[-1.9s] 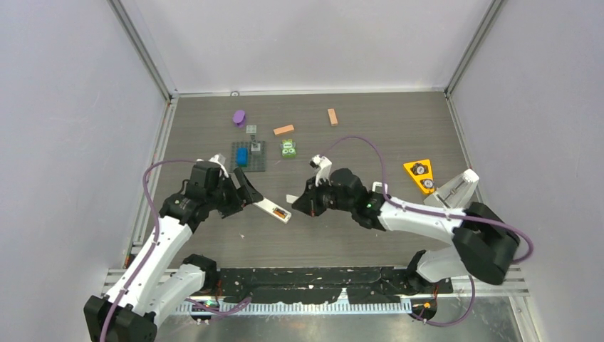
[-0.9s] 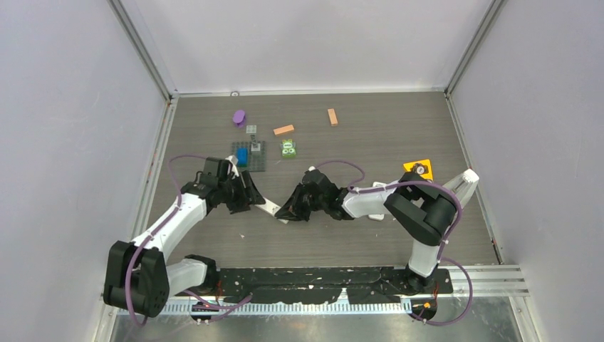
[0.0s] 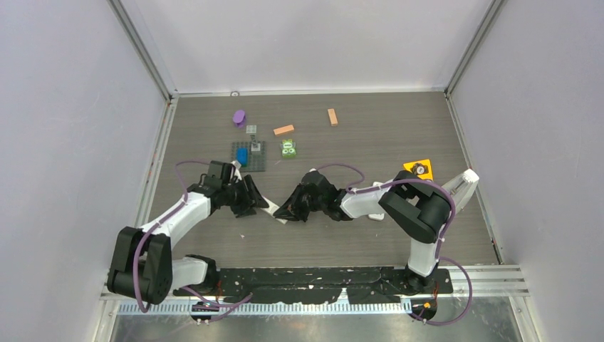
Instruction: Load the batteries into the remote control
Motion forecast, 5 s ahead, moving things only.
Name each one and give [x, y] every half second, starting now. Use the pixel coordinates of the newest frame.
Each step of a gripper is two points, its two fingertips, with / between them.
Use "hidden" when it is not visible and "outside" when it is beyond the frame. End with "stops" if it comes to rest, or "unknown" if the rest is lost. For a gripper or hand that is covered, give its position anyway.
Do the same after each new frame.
robot's right gripper: [275, 215]/[275, 216] [276, 212]/[277, 213] [275, 213]/[276, 214] [274, 213]/[275, 214] [273, 216]/[275, 217] [272, 212]/[278, 218] [277, 212]/[286, 220] [285, 218]/[291, 223] [283, 218]/[287, 221] stops

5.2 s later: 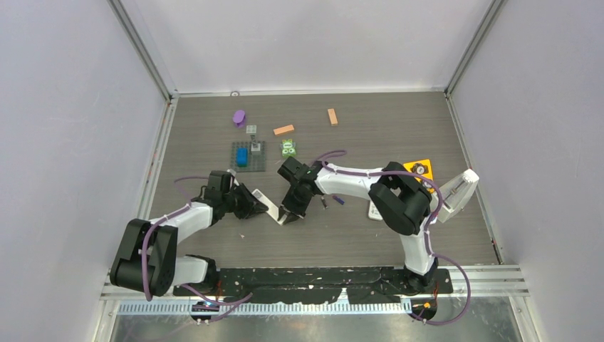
slim white remote control: [269, 206] [269, 206] [270, 206] [269, 206] [268, 205] [265, 191] [259, 170] [255, 164] [251, 163] [240, 177] [230, 200]
robot's left gripper: [265, 211]/[267, 209] [262, 208]/[264, 207] [247, 193]/[257, 186] [217, 204]/[239, 188] [215, 206]/[238, 189] [225, 198]/[245, 182] [249, 175]/[264, 167] [251, 157]/[260, 155] [259, 154]/[261, 153] [236, 169]/[244, 164] [226, 197]/[235, 193]
robot's right gripper: [280, 221]/[283, 224] [271, 213]/[288, 220] [273, 203]/[295, 200] [269, 220]/[285, 203] [274, 217]/[284, 207] [280, 208]/[287, 203] [262, 183]/[266, 182] [262, 176]/[261, 178] [263, 176]/[260, 178] [275, 174]/[289, 178] [344, 180]/[368, 182]

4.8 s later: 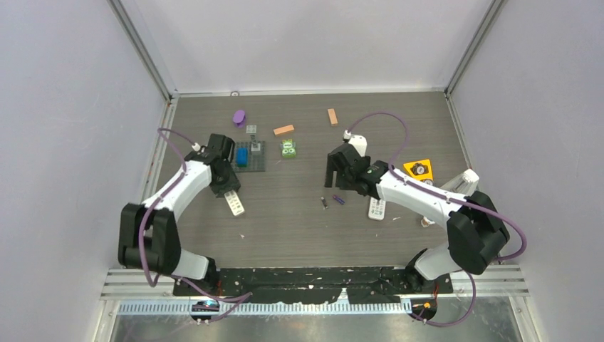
wide white remote control: [378, 201] [378, 201] [378, 201] [376, 201] [344, 182] [298, 165] [276, 167] [270, 177] [267, 181] [270, 184] [265, 192]
robot's left gripper: [226, 194]/[235, 190] [222, 200]/[230, 195] [218, 202]/[235, 192] [213, 194]/[234, 180] [235, 204]/[253, 191] [260, 162]/[264, 165] [260, 149]/[253, 161] [260, 154]/[262, 157] [263, 162]/[265, 159] [262, 169]/[266, 163] [255, 181]/[261, 171]
robot's right gripper: [330, 180]/[354, 181] [367, 185]/[392, 189] [370, 194]/[393, 200] [370, 195]/[383, 199] [343, 183]/[357, 185] [279, 152]/[283, 152] [271, 165]/[268, 165] [260, 176]/[263, 176] [258, 177]/[262, 178] [257, 180]/[266, 182] [255, 199]/[269, 186]

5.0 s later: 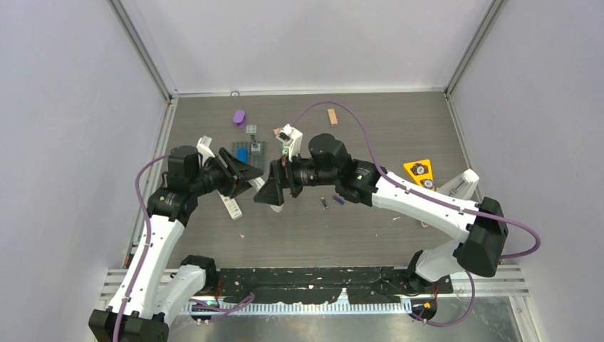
wide white remote control: [265, 192] [263, 192] [264, 188] [269, 185] [269, 186] [272, 187] [275, 198] [278, 210] stops
white battery cover with label: hidden hidden hidden [275, 191] [275, 191] [279, 191] [282, 200] [285, 212] stops
robot's left gripper: [255, 181]/[261, 171] [253, 185]/[259, 174] [246, 181]/[258, 166] [249, 176]/[262, 179] [261, 175]/[263, 177] [262, 178]/[264, 178] [269, 196]/[272, 195] [270, 206]/[273, 205] stops
robot's right gripper: [255, 198]/[269, 186] [260, 210]/[274, 197] [265, 199]/[270, 194] [271, 203]/[272, 200] [270, 204]/[270, 201] [277, 183]/[287, 179] [295, 185]/[304, 188] [296, 207]/[302, 210] [290, 208]/[297, 213] [285, 207]/[290, 211] [285, 207]/[290, 211]

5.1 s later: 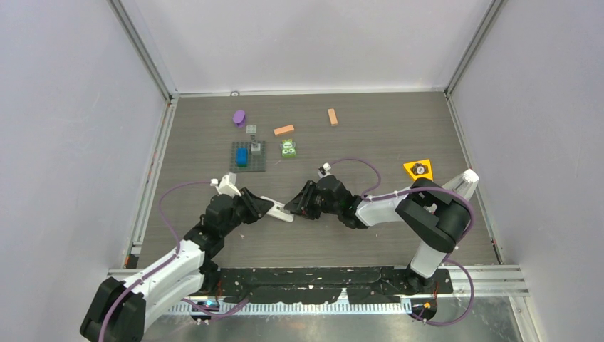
wide white remote control: [276, 209] [276, 209] [275, 208] [273, 206] [271, 204] [269, 203] [272, 205] [282, 208] [291, 210] [292, 206] [289, 195]
white battery cover with label: [283, 211] [283, 211] [282, 210] [281, 207] [286, 206] [293, 207] [310, 212] [316, 215] [321, 218] stops
robot's left gripper: [268, 205]/[271, 203] [268, 205]/[271, 203] [268, 204]/[271, 203] [266, 202]/[270, 201] [266, 198]/[270, 196] [262, 199]/[266, 197] [260, 199]/[265, 198] [275, 196]/[279, 198] [291, 202]/[293, 207] [292, 196]/[294, 201] [295, 176]/[297, 181]
robot's right gripper: [285, 207]/[290, 211] [287, 209]/[292, 212] [286, 208]/[291, 211] [284, 204]/[287, 208] [283, 201]/[285, 205] [281, 192]/[284, 194] [298, 196]/[308, 198] [292, 208]/[303, 194] [295, 218]/[297, 197] [293, 217]/[293, 211] [288, 206]/[288, 201]

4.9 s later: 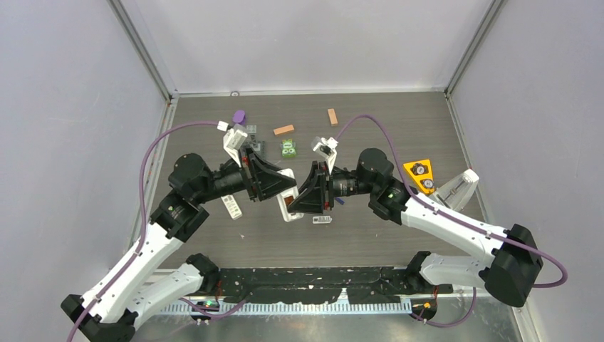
wide white remote control: [289, 195] [288, 194] [276, 195] [264, 197] [262, 197] [263, 197] [267, 197] [270, 197] stops
black battery: hidden hidden hidden [324, 202] [324, 202] [325, 203] hidden hidden hidden hidden [278, 200]
robot's left gripper: [295, 176]/[297, 181] [295, 178]/[297, 181] [268, 175]/[273, 176] [264, 180]/[269, 181] [264, 180]/[269, 181] [264, 180]/[269, 180] [268, 176]/[272, 175] stops
robot's right gripper: [288, 206]/[288, 201] [287, 204]/[287, 200] [298, 187]/[308, 180] [318, 196]/[330, 192] [323, 202]/[330, 199] [325, 198]/[326, 198] [299, 171]/[300, 171] [280, 185]/[281, 184] [275, 187]/[276, 186] [275, 190]/[276, 189] [274, 193]/[275, 192]

